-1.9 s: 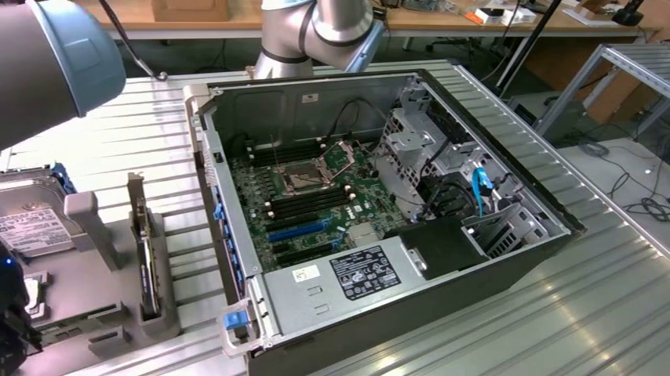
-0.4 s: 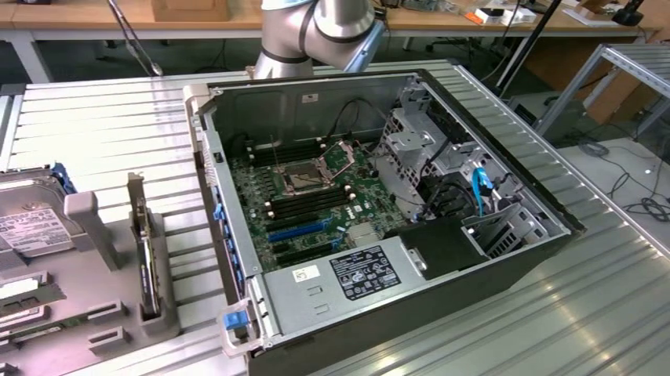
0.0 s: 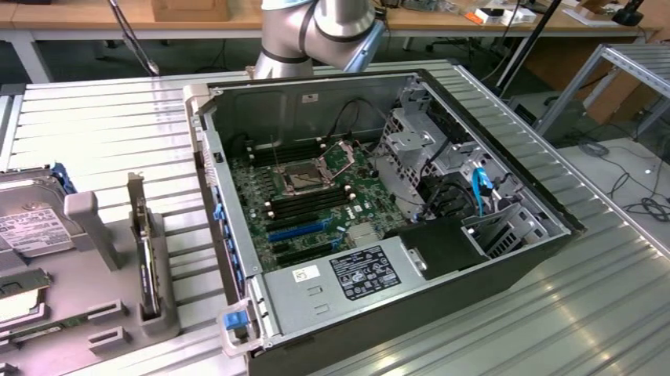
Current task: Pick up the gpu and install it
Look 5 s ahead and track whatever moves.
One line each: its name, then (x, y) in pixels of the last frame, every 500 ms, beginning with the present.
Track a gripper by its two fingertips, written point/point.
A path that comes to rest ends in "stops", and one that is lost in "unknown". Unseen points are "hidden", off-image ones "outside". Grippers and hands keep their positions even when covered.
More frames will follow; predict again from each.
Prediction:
green RAM stick: (0, 297) (0, 297) (0, 289) (0, 277) (0, 270) (0, 269) (0, 263) (0, 255) (0, 244) (5, 231) (19, 217)
gripper: outside outside outside outside outside outside outside outside outside (2, 232)/(1, 236) (9, 219)/(8, 223)

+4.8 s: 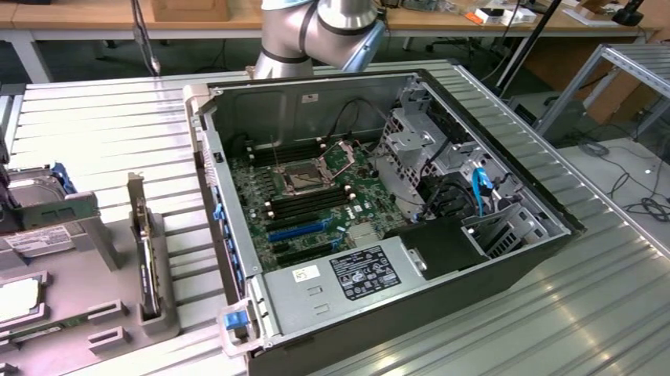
green RAM stick: (8, 222) (34, 210) (60, 197) (86, 185) (114, 172) (151, 161) (188, 149) (225, 137) (243, 132) (248, 131) (253, 131)
gripper: (5, 224)/(5, 229) (16, 213)/(16, 217) (58, 196)/(58, 200) (86, 186)/(87, 189) (133, 168)/(134, 171) (173, 154)/(174, 157) (207, 144)/(208, 147) (242, 133)/(244, 136) (249, 129)/(251, 132) (251, 131)/(253, 134) (259, 131)/(260, 134)

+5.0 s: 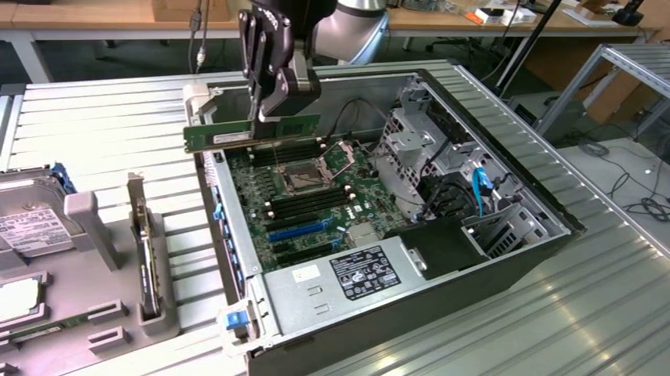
green RAM stick: (253, 131) (256, 130) (263, 129) (273, 127) (284, 126) (315, 122) (329, 111) (329, 106) (327, 98) (327, 93) (326, 98)
gripper: (259, 131)/(260, 134) (261, 131)/(262, 134) (271, 128)/(272, 131) (278, 127)/(279, 129) (295, 124)/(295, 127) (326, 120)/(327, 123) (332, 112)/(334, 115) (333, 105)/(334, 107) (332, 96)/(333, 98) stops

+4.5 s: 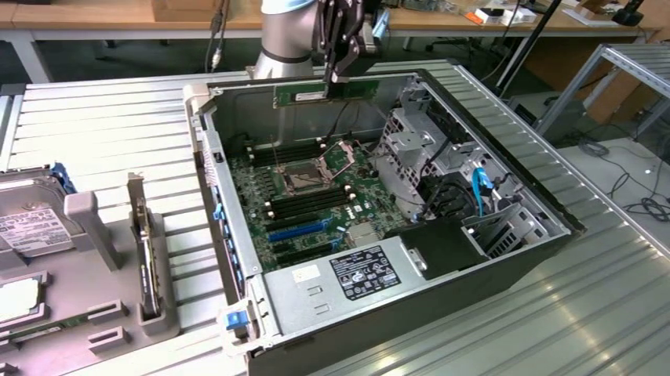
green RAM stick: (327, 93) (326, 98) (325, 104) (324, 110) (323, 113) (320, 115) (320, 121) stops
gripper: (330, 92)/(331, 94) (330, 94)/(331, 97) (330, 100)/(331, 102) (328, 110)/(329, 112) (325, 111)/(326, 113) (325, 114)/(325, 116) (323, 121)/(324, 123) stops

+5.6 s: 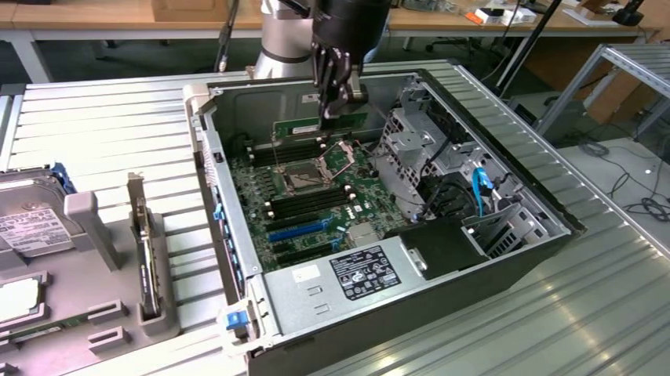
green RAM stick: (320, 126) (320, 136) (319, 144) (318, 151) (318, 157) (317, 162) (316, 167) (315, 172) (314, 176) (313, 180) (311, 184)
gripper: (323, 124)/(324, 126) (324, 133)/(325, 135) (322, 142)/(323, 144) (322, 148)/(323, 150) (323, 155)/(324, 157) (322, 164)/(322, 165) (321, 169)/(321, 171) (320, 170)/(321, 172) (319, 175)/(320, 177) (317, 179)/(318, 181) (316, 182)/(317, 184)

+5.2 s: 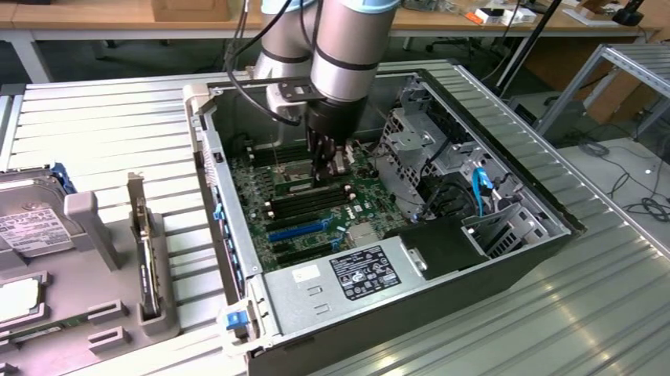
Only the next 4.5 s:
green RAM stick: (311, 185) (311, 188) (311, 190) (312, 192) (312, 194) stops
gripper: (316, 182)/(317, 184) (317, 184)/(318, 186) (317, 187)/(318, 189) (317, 189)/(318, 191) (318, 192)/(319, 194) stops

